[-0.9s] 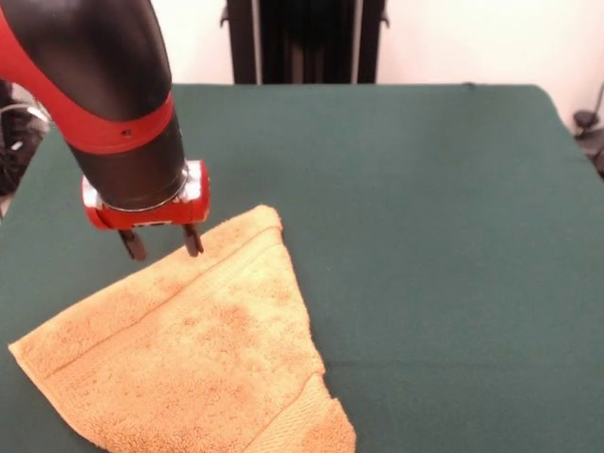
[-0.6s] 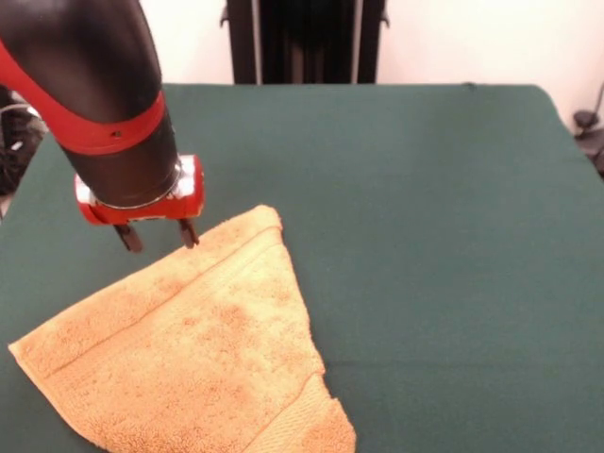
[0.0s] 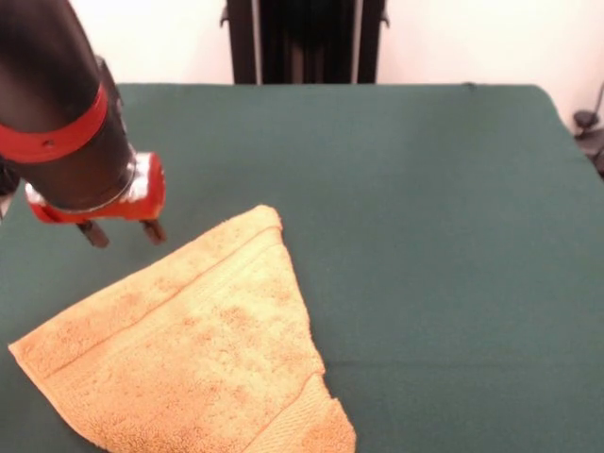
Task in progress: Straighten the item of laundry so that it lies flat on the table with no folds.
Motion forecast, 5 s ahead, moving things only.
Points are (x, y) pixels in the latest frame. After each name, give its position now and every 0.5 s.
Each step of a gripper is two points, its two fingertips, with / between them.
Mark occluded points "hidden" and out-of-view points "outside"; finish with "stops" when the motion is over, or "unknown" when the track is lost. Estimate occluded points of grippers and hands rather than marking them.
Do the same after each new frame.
orange towel: (206, 365) (206, 365) (207, 365) (207, 365) (207, 365) (207, 365) (207, 365) (206, 365) (194, 356) (173, 325) (160, 295)
gripper: (155, 234)/(114, 235) (154, 286)/(114, 286) (187, 305)/(147, 306) (185, 309)/(146, 310) (185, 309)/(145, 310) (184, 308)/(145, 310) (185, 308)/(145, 309) (183, 304)/(144, 306) (170, 295)/(131, 296) (154, 271)/(116, 271) (163, 233)/(128, 234)

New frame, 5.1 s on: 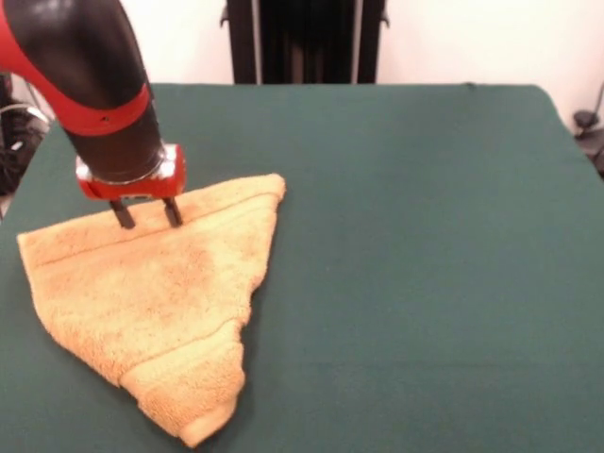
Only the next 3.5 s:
orange towel: (158, 288) (172, 273) (176, 270) (176, 270) (176, 270) (176, 270) (177, 271) (180, 275)
gripper: (170, 225)/(135, 226) (199, 205)/(165, 206) (217, 190)/(184, 193) (221, 153)/(189, 156) (200, 129)/(167, 130) (170, 171)/(134, 171) (216, 246)/(177, 247) (257, 303)/(218, 302)

